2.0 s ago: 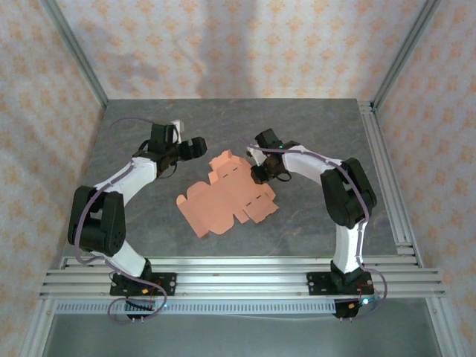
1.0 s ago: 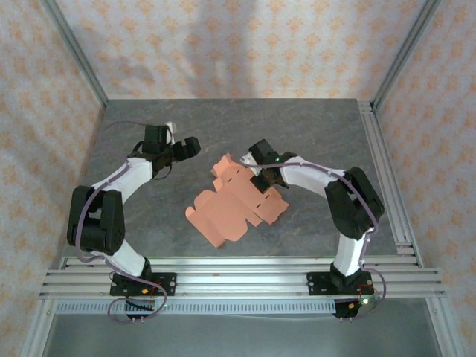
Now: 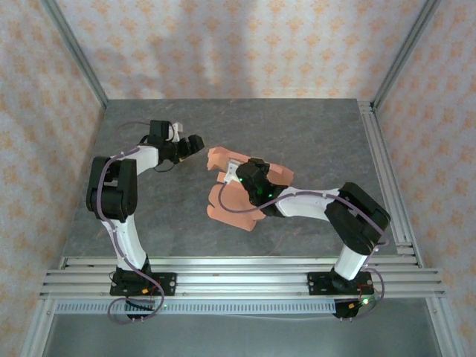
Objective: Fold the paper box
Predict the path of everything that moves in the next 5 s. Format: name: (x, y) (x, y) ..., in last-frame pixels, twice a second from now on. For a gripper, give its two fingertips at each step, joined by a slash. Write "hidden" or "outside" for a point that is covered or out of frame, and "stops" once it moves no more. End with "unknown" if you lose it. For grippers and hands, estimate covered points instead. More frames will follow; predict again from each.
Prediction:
robot's left gripper: (189, 153)/(203, 145) (204, 164)/(214, 159) (208, 165)/(220, 161) (205, 170)/(218, 167) (202, 171)/(215, 169) (201, 173)/(215, 173) (206, 172)/(217, 172) (209, 172)/(220, 173) (210, 171)/(222, 173) (211, 174)/(223, 176) (198, 157)/(218, 159)

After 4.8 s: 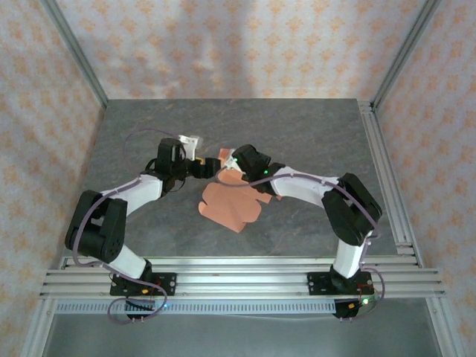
salmon-pink paper box: (239, 190) (233, 187) (228, 185) (229, 184) (231, 184) (237, 184) (244, 177) (245, 174) (246, 175) (246, 177) (244, 179)
robot's left gripper: (203, 160)/(221, 163) (193, 156)/(214, 158) (193, 158)/(214, 160) (193, 158)/(214, 159) (193, 159)/(214, 160) (186, 155)/(208, 154) (181, 159)/(201, 155) (184, 152)/(201, 147) (200, 146)/(214, 143) (204, 156)/(219, 156) (208, 159)/(223, 161)
robot's right gripper: (255, 160)/(255, 160) (257, 168)/(257, 168) (262, 176)/(273, 173) (263, 174)/(269, 173) (265, 174)/(265, 174) (263, 164)/(264, 164) (258, 155)/(258, 155) (253, 152)/(253, 152) (253, 154)/(253, 154) stops

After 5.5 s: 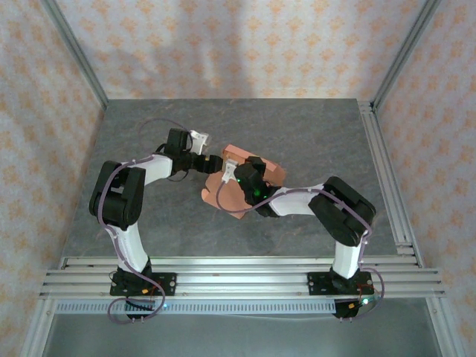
salmon-pink paper box: (242, 180) (241, 181) (240, 181) (239, 181) (240, 186) (241, 190) (245, 198) stops
robot's left gripper: (208, 159)/(223, 163) (215, 158)/(226, 161) (220, 161)/(229, 163) (225, 160)/(227, 161) (225, 162)/(227, 163) (229, 167)/(231, 168) (233, 177)/(235, 178) (234, 174)/(236, 176) stops
robot's right gripper: (254, 157)/(254, 157) (254, 158)/(254, 158) (252, 158)/(252, 158) (252, 159)/(252, 159) (236, 164)/(251, 146) (256, 132)/(276, 132) (244, 152)/(260, 156) (244, 164)/(257, 168) (242, 168)/(253, 171) stops

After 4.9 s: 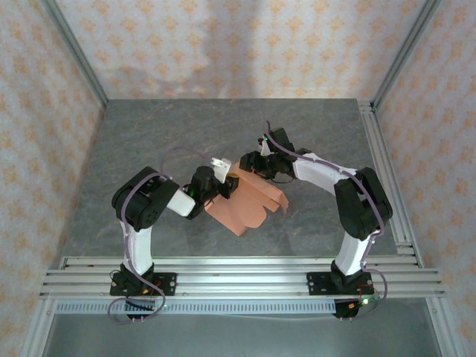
salmon-pink paper box: (245, 198) (245, 198) (245, 197) (245, 195) (244, 192) (243, 180) (241, 168) (240, 159) (241, 160) (241, 162) (241, 165)
robot's left gripper: (235, 174)/(239, 177) (236, 172)/(240, 174) (239, 174)/(240, 175) (238, 173)/(239, 173) (236, 172)/(237, 172) (230, 160)/(231, 160) (231, 150)/(232, 149) (231, 149)/(232, 149) (231, 150)/(232, 150) (229, 153)/(230, 153) (227, 154)/(228, 154)
robot's right gripper: (241, 167)/(250, 171) (240, 167)/(250, 172) (240, 167)/(250, 171) (235, 166)/(244, 172) (246, 154)/(260, 163) (295, 146)/(307, 157) (284, 156)/(292, 166) (266, 149)/(272, 157) (261, 147)/(266, 154) (260, 152)/(262, 156) (259, 155)/(261, 158)

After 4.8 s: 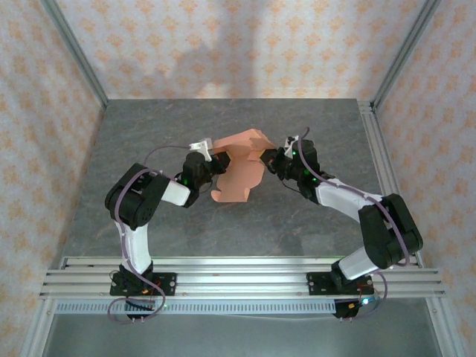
salmon-pink paper box: (241, 164) (241, 166) (235, 166) (231, 166) (230, 167) (230, 167) (232, 169) stops
robot's left gripper: (228, 153)/(229, 153) (227, 154)/(228, 153) (219, 153)/(220, 153) (211, 155)/(212, 155) (210, 155)/(211, 154) (210, 154)/(211, 154) (209, 155)/(209, 155) (219, 160)/(220, 160) (223, 156)/(224, 156) stops
robot's right gripper: (259, 155)/(259, 156) (260, 157)/(260, 158) (263, 144)/(276, 151) (223, 121)/(236, 123) (230, 135)/(235, 136) (229, 136)/(234, 137) (232, 137)/(247, 138) (269, 130)/(278, 130) (250, 151)/(253, 149) (244, 155)/(251, 151) (244, 153)/(250, 149)

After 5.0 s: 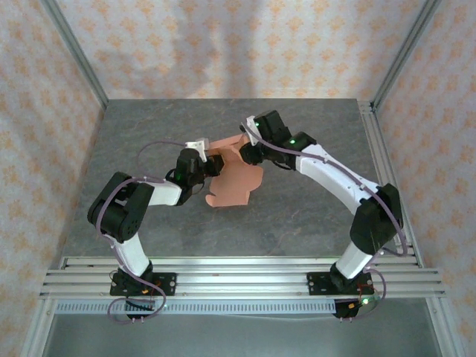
salmon-pink paper box: (234, 169) (233, 167) (234, 165) (234, 164) (233, 163) (232, 163) (232, 163) (232, 162) (220, 158) (208, 153) (206, 155)
robot's left gripper: (222, 158)/(223, 157) (221, 159)/(222, 159) (220, 159)/(221, 159) (220, 159)/(221, 159) (221, 157)/(222, 157) (221, 156)/(221, 156) (220, 156)/(221, 156) (219, 155)/(220, 155) (211, 159)/(211, 158) (199, 168)/(199, 167) (196, 175)/(197, 166)
robot's right gripper: (244, 153)/(250, 149) (244, 147)/(248, 145) (248, 144)/(249, 143) (250, 141)/(250, 141) (250, 137)/(250, 137) (249, 135)/(250, 135) (233, 147)/(251, 137) (235, 143)/(260, 135) (248, 151)/(272, 148) (228, 160)/(251, 158) (227, 158)/(227, 158)

